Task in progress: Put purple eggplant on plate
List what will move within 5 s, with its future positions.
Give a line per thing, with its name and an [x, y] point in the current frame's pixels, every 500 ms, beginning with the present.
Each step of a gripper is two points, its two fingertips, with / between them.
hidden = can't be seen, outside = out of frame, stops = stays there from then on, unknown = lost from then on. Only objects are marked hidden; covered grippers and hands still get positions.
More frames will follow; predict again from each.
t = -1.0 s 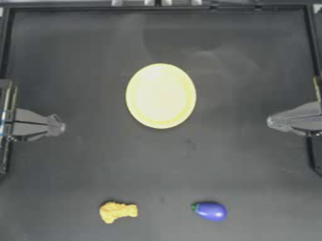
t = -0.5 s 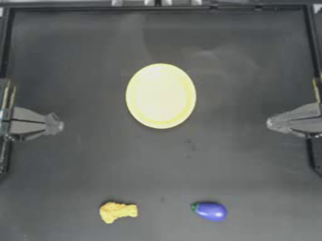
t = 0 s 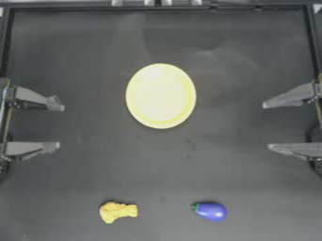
left gripper: [64, 108]/[59, 145] [65, 109]/[61, 148] [66, 110]/[62, 149] [67, 111]/[63, 149] [67, 111]/[63, 149] [67, 111]/[63, 149] [67, 111]/[63, 149] [67, 111]/[63, 149] [67, 111]/[63, 149] [68, 111]/[64, 149] [70, 112]/[66, 150]
right gripper: [264, 106]/[269, 147] [256, 116]/[262, 153] [238, 138]/[240, 174] [218, 164]/[217, 202] [208, 183]/[204, 218] [208, 190]/[203, 224] [208, 193]/[203, 227] [207, 195]/[202, 226] [208, 201]/[205, 222] [202, 187]/[201, 203] [188, 149]/[188, 166]

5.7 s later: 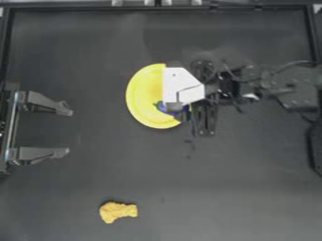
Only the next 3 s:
purple eggplant: [172, 107] [165, 100] [158, 94] [156, 91] [159, 89] stops
right gripper: [169, 97]/[171, 115] [164, 91]/[166, 108] [158, 85]/[160, 102] [156, 80]/[159, 102] [156, 73]/[159, 105] [161, 76]/[164, 110] [166, 80]/[170, 116]

